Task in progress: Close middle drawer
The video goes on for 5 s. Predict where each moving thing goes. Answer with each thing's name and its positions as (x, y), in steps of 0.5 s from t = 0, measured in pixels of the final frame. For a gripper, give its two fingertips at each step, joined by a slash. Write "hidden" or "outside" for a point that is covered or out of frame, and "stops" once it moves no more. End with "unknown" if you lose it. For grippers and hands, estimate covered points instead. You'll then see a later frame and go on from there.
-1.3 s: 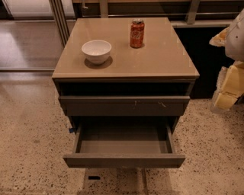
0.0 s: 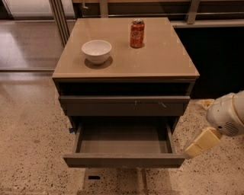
robot gripper: (197, 102)/(183, 157) (188, 114)/(179, 144) (181, 124)/(180, 131) (181, 125)/(181, 129) (181, 125)/(181, 129) (176, 133)/(175, 138) (170, 134)/(170, 137) (170, 137)/(169, 140) (168, 144)/(167, 146) (165, 154)/(165, 158) (162, 161)/(162, 165)

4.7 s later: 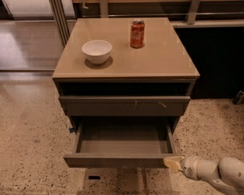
grey middle drawer: (124, 144) (124, 144) (124, 144) (124, 140) (124, 136) (124, 134) (124, 131) (124, 129) stops
robot gripper: (165, 158)/(164, 161) (161, 163)/(161, 166) (157, 165)/(157, 168) (155, 158)/(156, 161) (154, 152)/(154, 155) (155, 146)/(155, 149) (155, 139)/(154, 142) (158, 135)/(158, 137) (162, 134)/(162, 136) (162, 139)/(161, 141) (161, 141)/(160, 143)

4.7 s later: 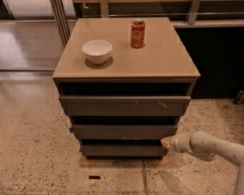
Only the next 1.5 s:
robot gripper: (162, 139)/(161, 142) (161, 142)/(160, 144) (163, 141)/(157, 147) (165, 140)/(156, 148)

